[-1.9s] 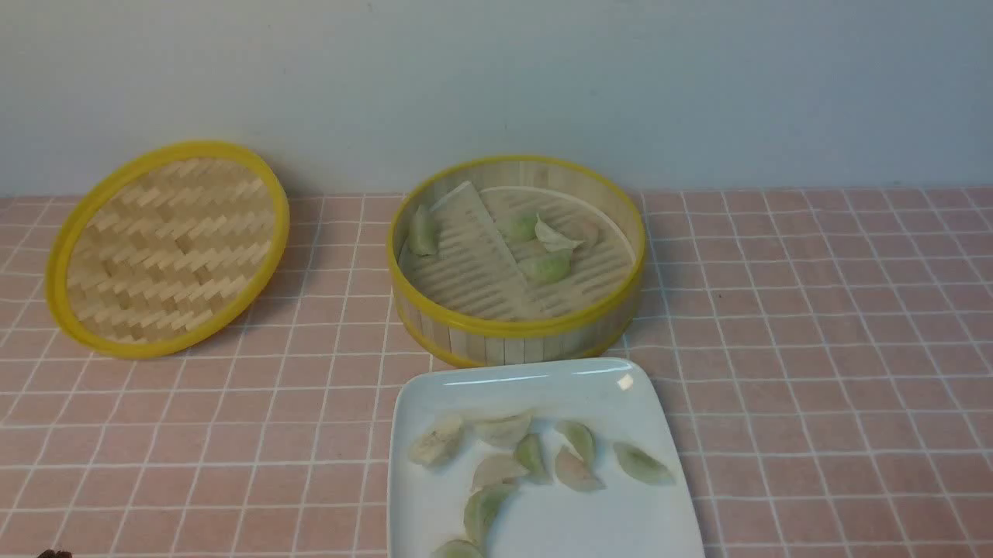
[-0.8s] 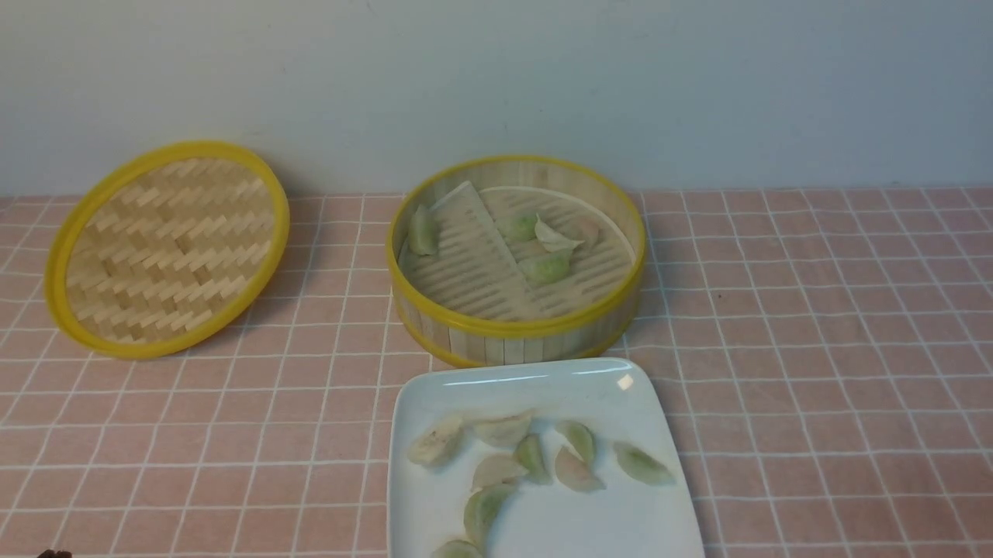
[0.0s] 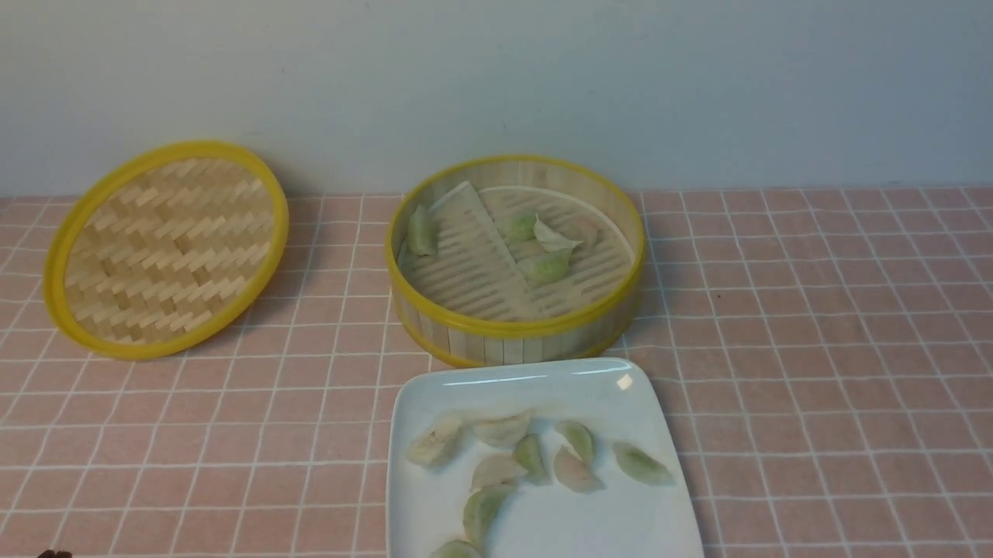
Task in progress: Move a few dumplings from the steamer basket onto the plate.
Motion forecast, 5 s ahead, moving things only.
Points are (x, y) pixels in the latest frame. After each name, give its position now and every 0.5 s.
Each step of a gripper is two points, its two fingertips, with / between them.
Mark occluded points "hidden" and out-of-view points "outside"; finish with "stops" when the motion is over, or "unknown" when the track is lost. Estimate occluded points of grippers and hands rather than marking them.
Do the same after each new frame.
pink dumpling: (583, 234) (583, 234) (583, 234) (579, 233) (576, 233) (571, 187) (566, 343) (575, 497) (585, 525) stops
green dumpling: (548, 268) (548, 268) (548, 268) (548, 268) (548, 268) (548, 268) hidden hidden (548, 268) (554, 265) (548, 228)
robot's right gripper: outside (749, 182)/(749, 182) (576, 171)/(576, 171) (570, 232)/(598, 223) (571, 230)/(605, 221) (582, 215)/(599, 211) (542, 304)/(563, 296) (544, 506)/(577, 485) (518, 244)/(573, 222) (531, 270)/(578, 253) (523, 230)/(564, 217)

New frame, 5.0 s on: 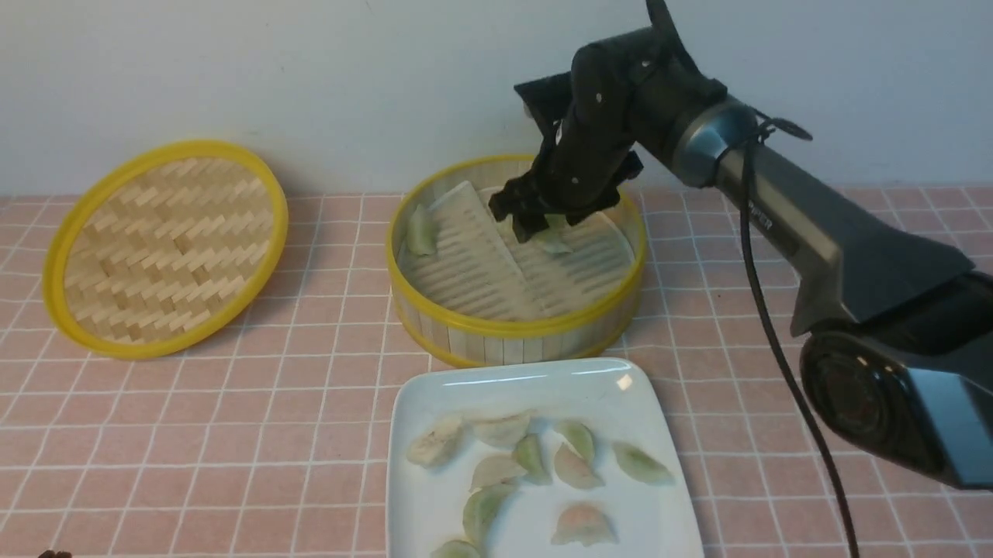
green dumpling: (548, 228) (541, 375) (535, 493) (531, 496) (527, 499) stops
robot's right gripper: (523, 230)/(564, 217) (542, 376)/(592, 353) (516, 507)/(567, 474) (550, 409)/(589, 383) outside outside outside outside outside outside outside

